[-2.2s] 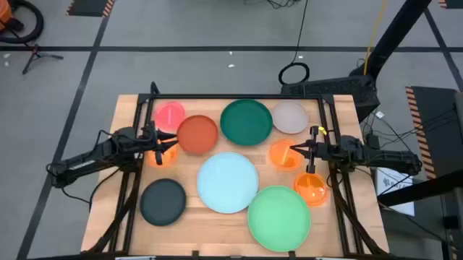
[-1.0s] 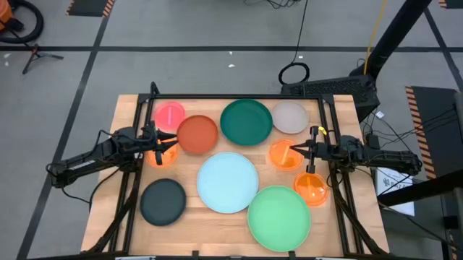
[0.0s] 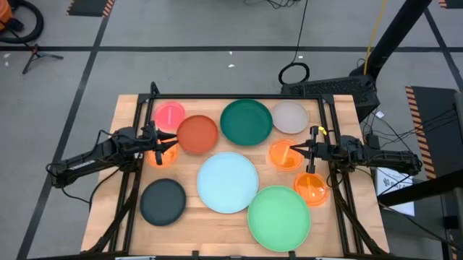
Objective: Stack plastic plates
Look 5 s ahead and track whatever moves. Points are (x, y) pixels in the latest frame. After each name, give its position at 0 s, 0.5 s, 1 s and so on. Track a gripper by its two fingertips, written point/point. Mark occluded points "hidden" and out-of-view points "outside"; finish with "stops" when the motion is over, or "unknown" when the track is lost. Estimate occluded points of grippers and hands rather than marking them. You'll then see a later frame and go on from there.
robot's left gripper: (177, 136)/(178, 141) (177, 136)/(178, 141) (177, 134)/(178, 140) (170, 120)/(170, 124) (178, 123)/(178, 128) (192, 135)/(191, 139) (217, 139)/(218, 144) (233, 136)/(234, 141) (244, 136)/(244, 142) (242, 137)/(242, 145) (242, 140)/(241, 149)
robot's right gripper: (289, 149)/(289, 148) (289, 149)/(289, 149) (289, 148)/(289, 148) (290, 139)/(291, 139) (280, 121)/(281, 121) (279, 113)/(279, 112) (279, 112)/(279, 112) (278, 114)/(279, 114) (278, 117)/(278, 117) stops

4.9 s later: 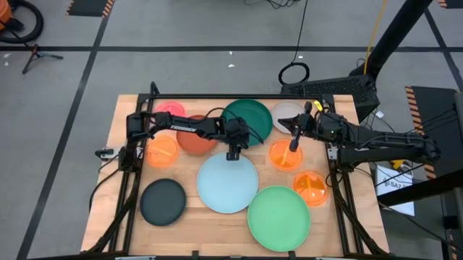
dark green plate: (247, 122) (247, 122) (247, 121) (246, 120) (244, 125) (237, 146) (230, 166) (221, 184) (222, 184) (227, 183) (227, 182)
robot's left gripper: (242, 138)/(242, 148) (242, 140)/(242, 150) (242, 142)/(242, 147) (241, 141)/(241, 142) (244, 145)/(244, 145) (241, 169)/(241, 169) (227, 194)/(227, 194) (215, 216)/(215, 216) (220, 213)/(220, 214) (225, 212)/(225, 212) (226, 211)/(226, 213)
robot's right gripper: (278, 120)/(278, 119) (278, 120)/(278, 120) (278, 120)/(278, 120) (278, 120)/(278, 120) (278, 121)/(278, 120) (278, 135)/(278, 135) (280, 147)/(280, 147) (282, 153)/(282, 152) stops

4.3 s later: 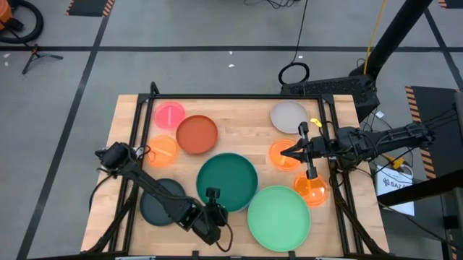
robot's left gripper: (225, 211)/(225, 212) (226, 211)/(226, 212) (225, 210)/(224, 212) (215, 194)/(214, 196) (200, 174)/(200, 177) (192, 145)/(193, 147) stops
robot's right gripper: (282, 153)/(282, 152) (281, 153)/(281, 153) (281, 153)/(281, 153) (275, 157)/(275, 157) (264, 173)/(264, 173) (268, 181)/(268, 181) (265, 183)/(265, 183) (269, 193)/(269, 192) (269, 192)/(269, 184) (272, 189)/(272, 181) (274, 188)/(274, 186)

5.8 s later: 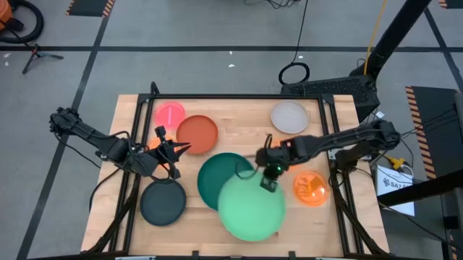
light green plate: (252, 205) (230, 180) (228, 180) stops
robot's left gripper: (191, 143)/(191, 145) (191, 143)/(192, 145) (191, 143)/(192, 145) (191, 143)/(192, 145) (192, 146)/(192, 148) (190, 146)/(191, 148) (190, 146)/(191, 148) (190, 146)/(191, 148) (190, 146)/(191, 148) (193, 148)/(194, 150) (194, 155)/(193, 157)
robot's right gripper: (263, 177)/(263, 176) (246, 156)/(246, 156) (245, 157)/(245, 157) (244, 158)/(247, 155) (260, 161)/(262, 156) (277, 173)/(278, 167) (282, 174)/(283, 169) (282, 171)/(282, 170) (271, 168)/(271, 168) (275, 173)/(275, 170) (268, 165)/(269, 158)

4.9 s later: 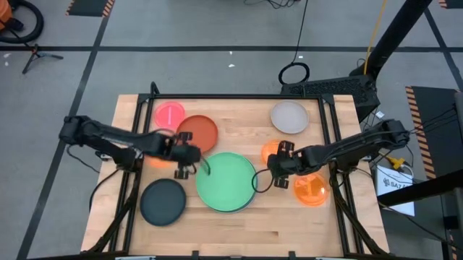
terracotta plate: (198, 134) (198, 134) (198, 134) (198, 134) (198, 134) (198, 132) (196, 128) (216, 137) (222, 171) (222, 174) (222, 176)
robot's left gripper: (195, 155)/(194, 157) (192, 153)/(192, 155) (187, 148)/(187, 149) (192, 147)/(191, 153) (193, 146)/(193, 154) (193, 150)/(192, 156) (192, 144)/(192, 145) (210, 159)/(210, 160) (216, 192)/(216, 192) (217, 194)/(216, 196) (215, 194)/(215, 197)
robot's right gripper: (272, 167)/(273, 160) (264, 161)/(265, 154) (262, 160)/(263, 152) (259, 155)/(260, 147) stops

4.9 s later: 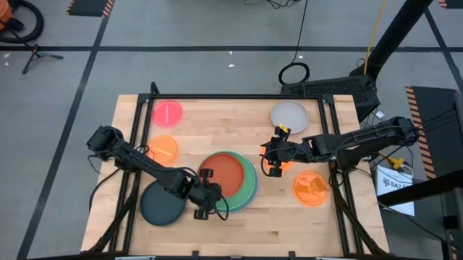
robot's left gripper: (216, 194)/(216, 198) (192, 189)/(191, 192) (175, 182)/(174, 185) (171, 178)/(171, 182) (172, 174)/(171, 183) (176, 173)/(175, 182) (178, 174)/(177, 183) (178, 174)/(177, 183) (174, 175)/(173, 183) (175, 178)/(174, 186) (173, 182)/(173, 185)

